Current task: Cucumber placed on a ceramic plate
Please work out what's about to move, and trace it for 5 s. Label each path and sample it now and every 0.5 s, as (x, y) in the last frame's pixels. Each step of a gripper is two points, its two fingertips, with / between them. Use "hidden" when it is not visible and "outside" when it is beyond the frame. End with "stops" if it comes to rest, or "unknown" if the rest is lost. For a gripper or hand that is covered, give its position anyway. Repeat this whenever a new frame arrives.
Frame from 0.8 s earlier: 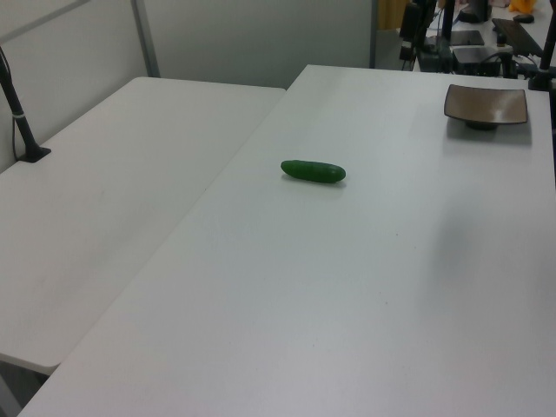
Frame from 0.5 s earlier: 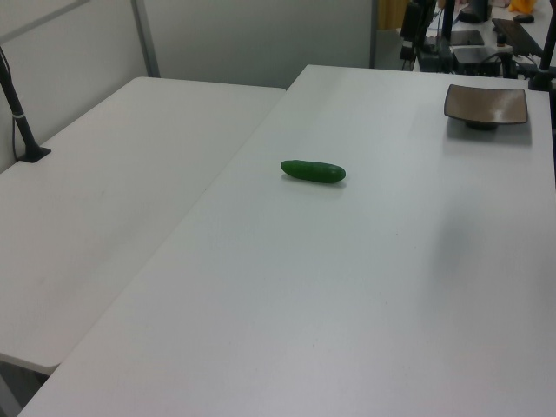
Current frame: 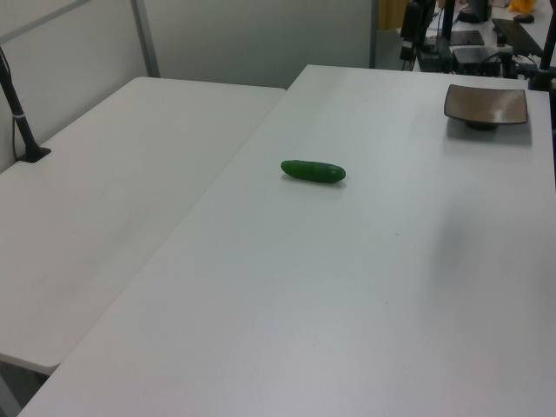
green cucumber: (314, 171) (314, 171) (314, 171) (314, 171) (314, 171) (314, 171) (312, 173) (312, 175) (312, 169) (326, 123) (374, 80)
gripper: (416, 48)/(405, 60) (413, 47)/(403, 59) (359, 52)/(346, 65) (317, 108)/(303, 122) (310, 139)/(297, 156) (311, 157)/(298, 176) (312, 163)/(301, 181) (310, 173)/(304, 183) (308, 168)/(302, 178) (324, 121)/(317, 130) (373, 79)/(368, 86)

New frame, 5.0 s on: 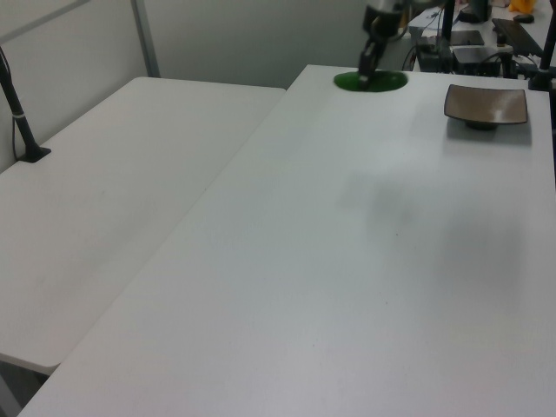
green cucumber: (371, 81) (436, 60) (482, 52) (489, 74) (486, 97) (486, 105) stops
gripper: (371, 80)/(366, 88) (433, 58)/(432, 65) (476, 53)/(477, 59) (485, 75)/(485, 82) (481, 99)/(481, 107) (482, 102)/(482, 112) (483, 83)/(482, 98) (488, 32)/(490, 43) (488, 1)/(488, 8) (463, 19)/(455, 26) (432, 46)/(423, 56)

